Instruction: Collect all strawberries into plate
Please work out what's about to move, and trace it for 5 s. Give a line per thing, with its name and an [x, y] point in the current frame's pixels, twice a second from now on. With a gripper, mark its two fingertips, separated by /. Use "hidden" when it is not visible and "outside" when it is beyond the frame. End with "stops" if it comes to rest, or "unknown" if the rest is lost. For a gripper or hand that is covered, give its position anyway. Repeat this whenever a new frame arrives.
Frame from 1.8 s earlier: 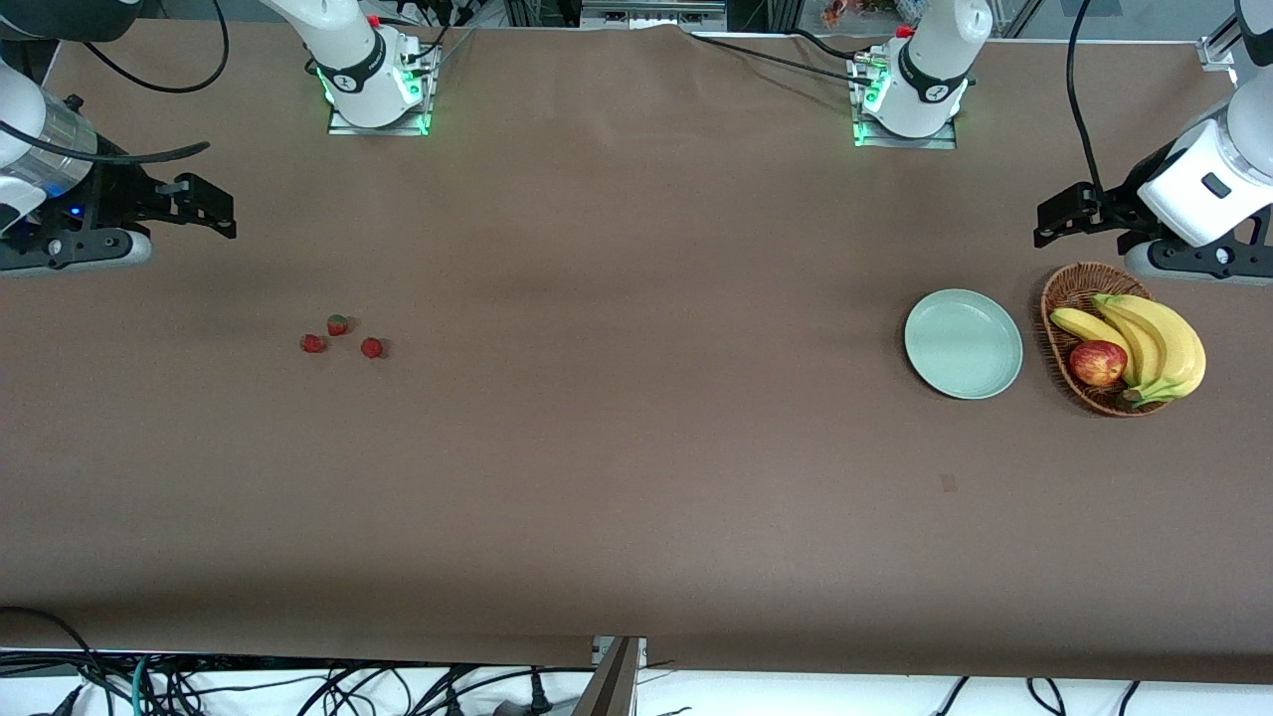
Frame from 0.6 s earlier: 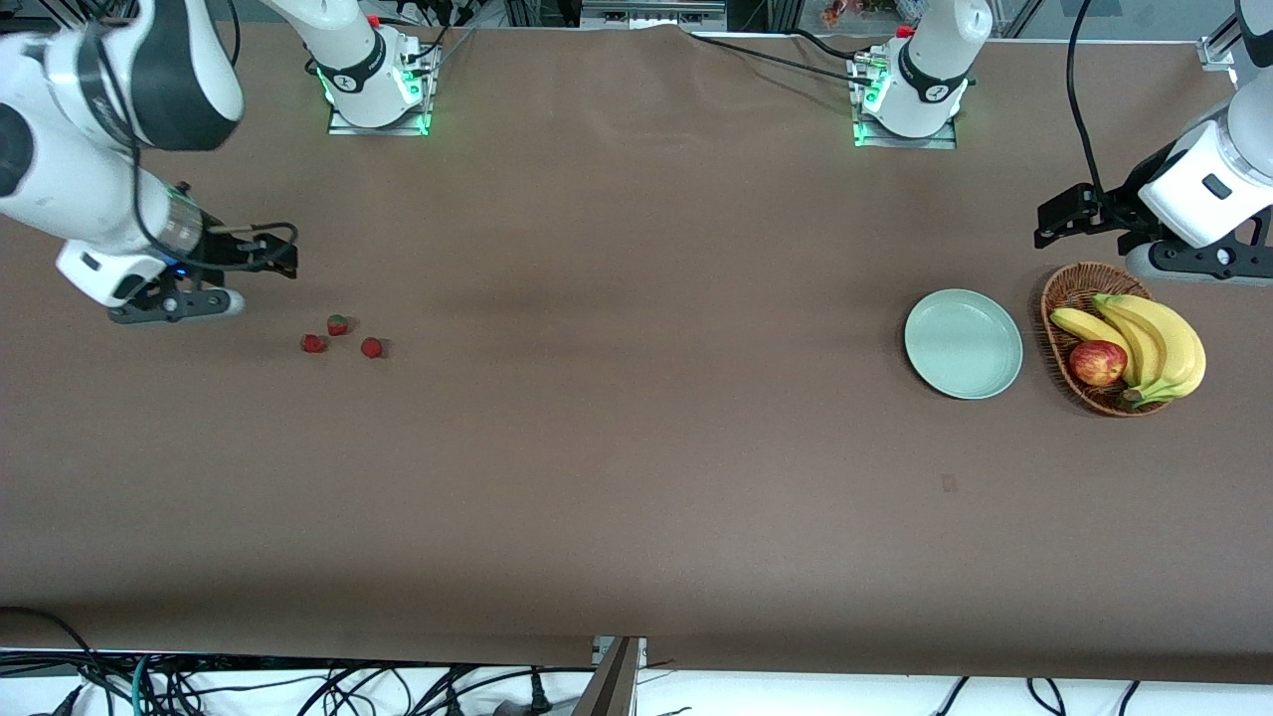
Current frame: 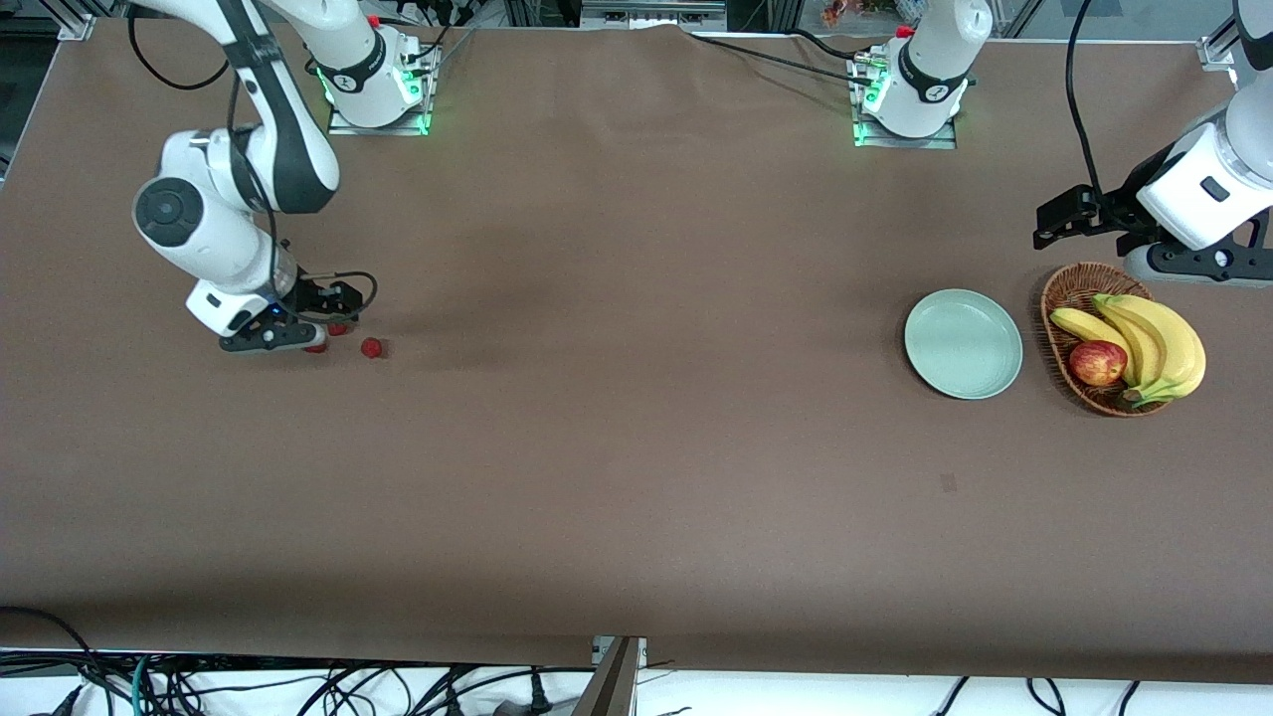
red strawberry: [372, 348] hidden hidden hidden [387, 357] [482, 367] [604, 364] [717, 342] [756, 344] [762, 357] [761, 360]
robot's left gripper: [1037, 242]/[1114, 248] [1037, 242]/[1113, 248] [1036, 243]/[1112, 249] [1036, 244]/[1112, 250] [1035, 245]/[1111, 250] [1035, 245]/[1111, 250] [1038, 255]/[1114, 259] [1029, 270]/[1103, 274] [1002, 298]/[1070, 301] [977, 308]/[1042, 311] [837, 315]/[895, 312]
robot's right gripper: [295, 323]/[351, 317] [343, 355]/[393, 349] [350, 347]/[389, 342] [359, 345]/[384, 343] [365, 354]/[381, 353] [436, 365]/[454, 365] [606, 357]/[622, 362] [736, 328]/[750, 334] [727, 331]/[756, 345] [622, 353]/[664, 369] [437, 374]/[486, 379]

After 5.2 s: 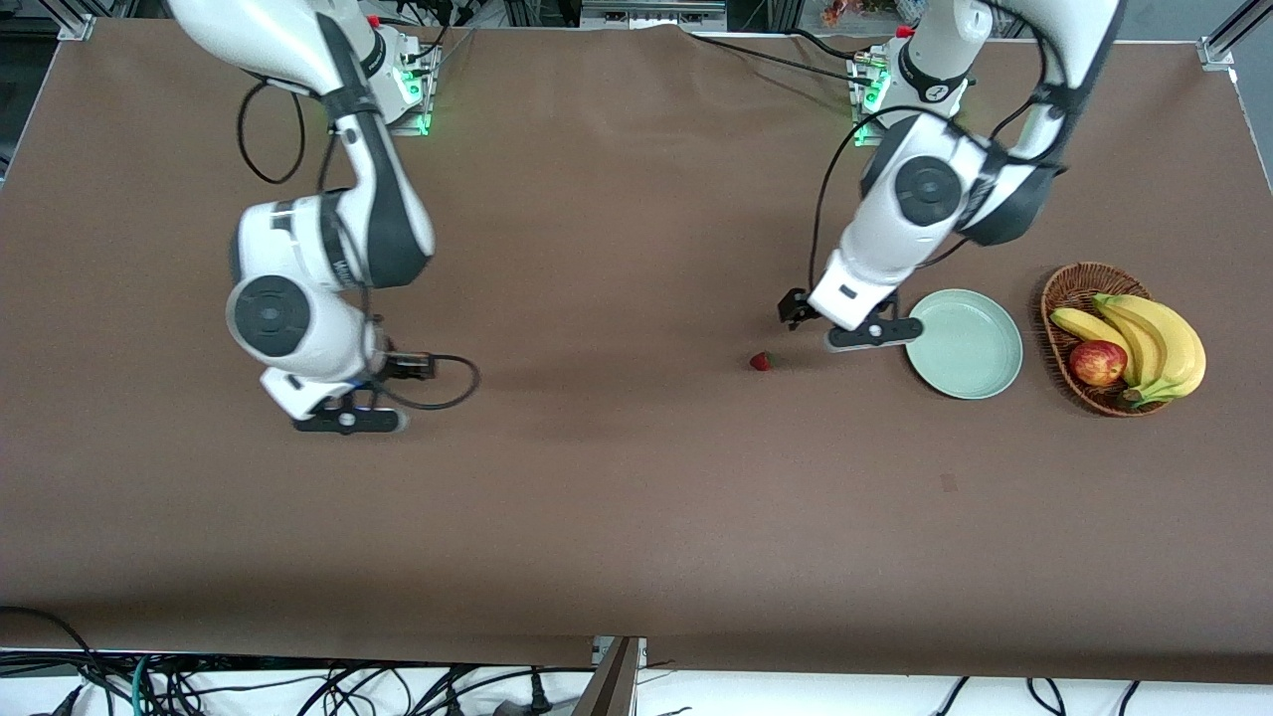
red strawberry: [760, 362] hidden hidden hidden hidden hidden hidden [993, 352] [990, 358] stops
red strawberry: hidden [338, 324] [338, 324] [338, 324] hidden hidden hidden hidden hidden [738, 342] [738, 342]
robot's left gripper: [793, 324]/[848, 318] [748, 359]/[796, 345] [740, 370]/[782, 357] [751, 366]/[769, 360] [785, 368]/[804, 362] [927, 356]/[948, 354] [992, 352]/[1012, 353] [997, 350]/[1017, 351] [991, 347]/[1041, 352] [1007, 334]/[1062, 340] [897, 340]/[951, 336]
robot's right gripper: [372, 374]/[421, 375] [299, 338]/[343, 338] [303, 323]/[345, 325] [317, 325]/[352, 327] [322, 327]/[349, 328] [332, 334]/[349, 334] [423, 359]/[440, 360] [585, 351]/[601, 356] [699, 342]/[714, 349] [713, 336]/[738, 350] [584, 349]/[627, 369]

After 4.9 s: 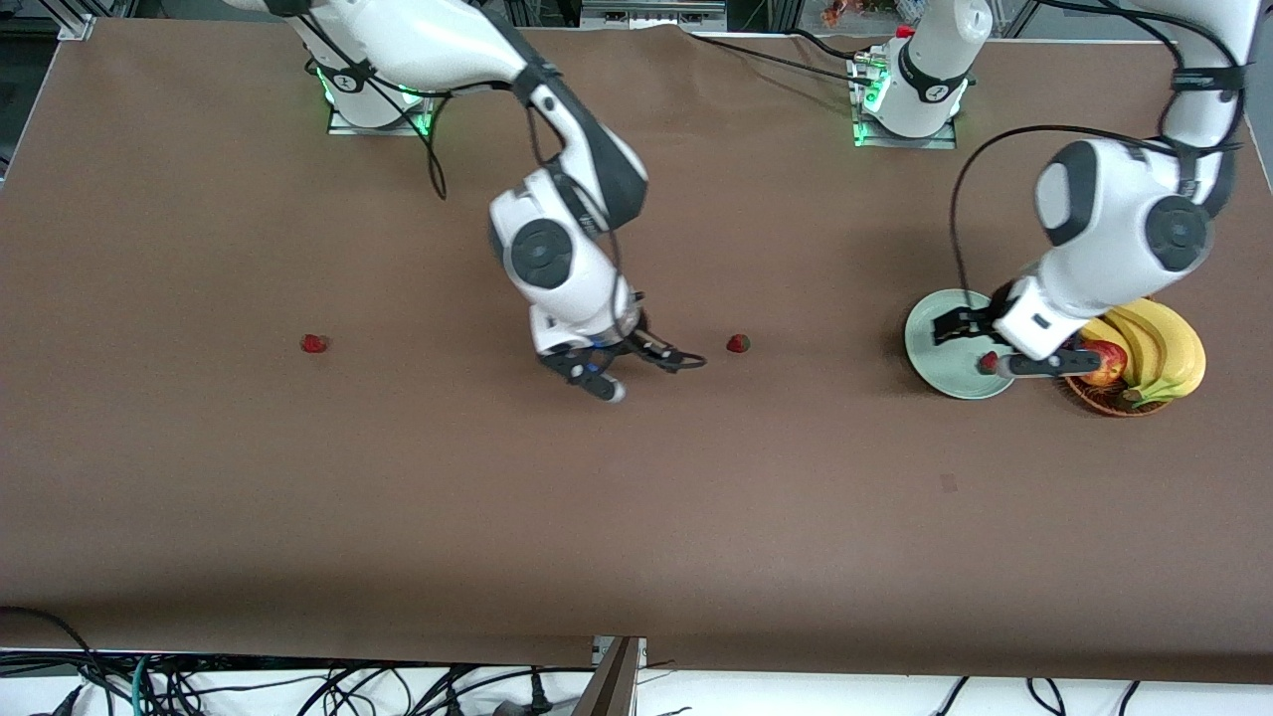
red strawberry: [738, 342] [738, 342] hidden hidden hidden hidden hidden hidden hidden [955, 354] hidden
red strawberry: [312, 344] hidden hidden hidden hidden hidden hidden hidden hidden [752, 336] [752, 336]
robot's left gripper: [937, 340]/[992, 337] [783, 334]/[835, 322] [730, 355]/[776, 335] [717, 357]/[761, 336] [728, 353]/[746, 343] [742, 358]/[759, 349] [887, 359]/[907, 353] [971, 357]/[990, 356] [957, 355]/[983, 355] [969, 349]/[1024, 351] [880, 337]/[935, 334]
robot's right gripper: [628, 345]/[669, 367] [422, 368]/[471, 375] [280, 365]/[327, 359] [280, 351]/[323, 346] [304, 352]/[323, 349] [340, 369]/[359, 366] [510, 371]/[530, 373] [660, 356]/[677, 364] [712, 336]/[740, 352] [611, 350]/[655, 370] [439, 326]/[497, 337]

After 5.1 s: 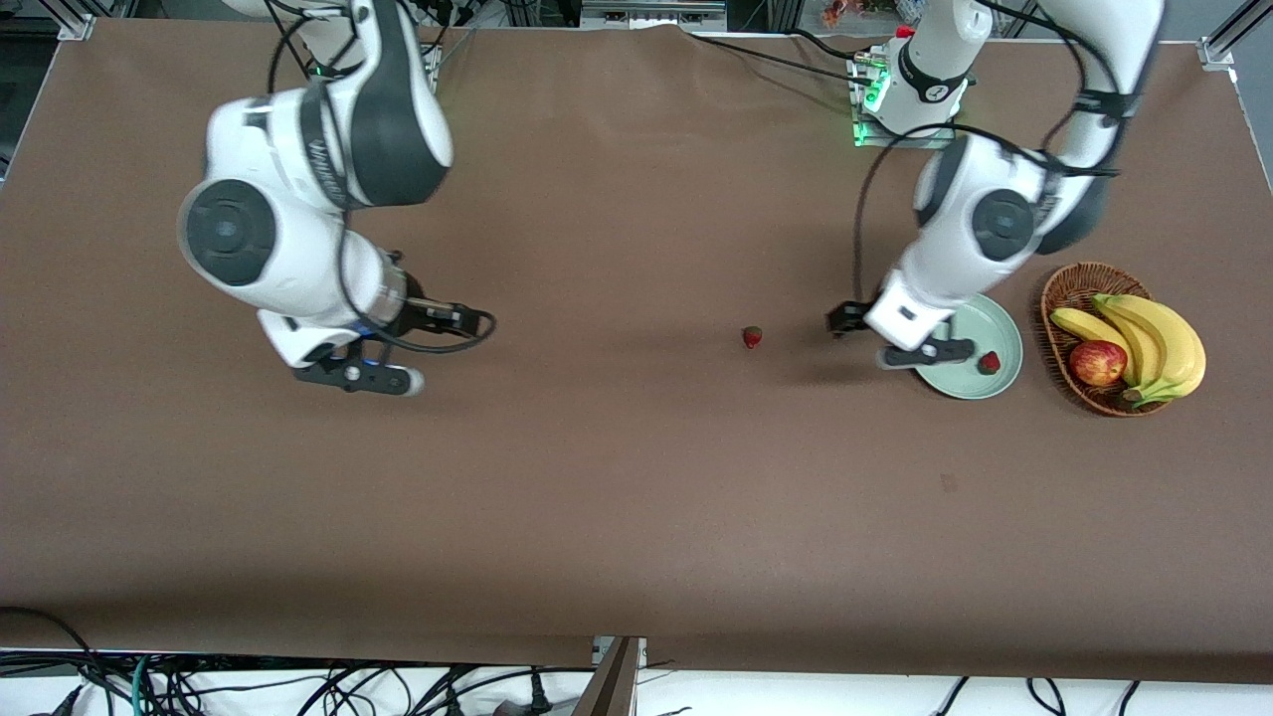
red strawberry: [752, 336] [752, 336] hidden hidden hidden [941, 354] hidden [935, 362] stops
robot's left gripper: [842, 333]/[897, 329] [745, 328]/[795, 317] [732, 339]/[779, 326] [742, 336]/[761, 330] [751, 350]/[768, 344] [877, 350]/[896, 346] [944, 350]/[962, 348] [926, 351]/[958, 350] [951, 338]/[1008, 338] [997, 292]/[1063, 296] [1025, 262]/[1097, 266]
robot's right gripper: [409, 322]/[469, 331] [301, 311]/[367, 316] [186, 246]/[260, 249] [177, 237]/[253, 237] [171, 242]/[248, 241] [165, 247]/[243, 246] stops

